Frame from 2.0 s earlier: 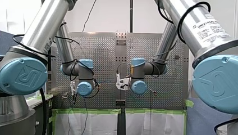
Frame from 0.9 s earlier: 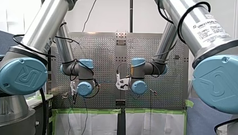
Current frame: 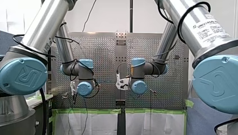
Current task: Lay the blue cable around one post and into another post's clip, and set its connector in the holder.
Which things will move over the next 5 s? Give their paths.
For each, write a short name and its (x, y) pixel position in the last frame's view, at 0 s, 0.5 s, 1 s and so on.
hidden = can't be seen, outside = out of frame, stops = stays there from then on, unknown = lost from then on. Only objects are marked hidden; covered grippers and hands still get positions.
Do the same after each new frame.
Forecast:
blue cable: (86, 101) (86, 101) (86, 101) (86, 101) (86, 101) (85, 101) (84, 101) (84, 101) (84, 96) (79, 90) (77, 83)
robot's left gripper: (93, 82) (93, 82) (93, 82) (93, 82) (93, 82) (93, 82) (91, 85) (92, 85) (90, 79) (86, 72) (82, 63)
robot's right gripper: (129, 80) (129, 80) (129, 80) (129, 80) (130, 81) (130, 86) (130, 86) (130, 86) (129, 77) (126, 59) (123, 46)

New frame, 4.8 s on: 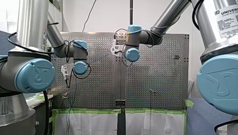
blue cable: (77, 86) (77, 80) (74, 74) (69, 68) (66, 66) (64, 64) (62, 65) (61, 68) (62, 70) (63, 71) (64, 72)
robot's left gripper: (82, 67) (81, 57) (78, 45) (74, 36) (70, 35) (67, 31) (61, 29) (59, 36) (64, 41) (66, 47) (70, 51)
robot's right gripper: (124, 49) (121, 43) (118, 41) (114, 40) (110, 32) (109, 27) (106, 30) (106, 33) (106, 36) (108, 39) (109, 45)

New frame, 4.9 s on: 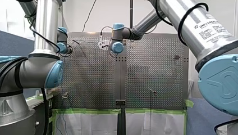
blue cable: (63, 72) (65, 72) (66, 72) (70, 70) (74, 69) (81, 69) (86, 69) (89, 70) (92, 71) (95, 71) (98, 74)
robot's left gripper: (69, 51) (72, 54) (70, 54) (71, 57) stops
robot's right gripper: (109, 44) (110, 50) (117, 57) (125, 62) (136, 67) (145, 77) (154, 92) (163, 100) (169, 105) (176, 105) (185, 109)

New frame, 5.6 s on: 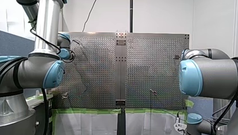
robot's right gripper: (191, 121) (182, 117) (177, 110) (175, 99) (174, 88) (176, 95) (174, 97) (168, 96) (164, 89) stops

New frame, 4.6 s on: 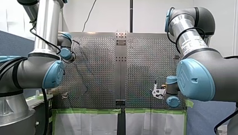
blue cable: (98, 78) (98, 79) (97, 79) (96, 78) (96, 79) (96, 81) (96, 83) (96, 84) (98, 81) (101, 78) (98, 79)
robot's left gripper: (71, 59) (70, 60) (68, 63) (66, 60) (64, 56) (70, 50) (77, 48) (75, 51) (74, 55) (73, 63) (70, 59)

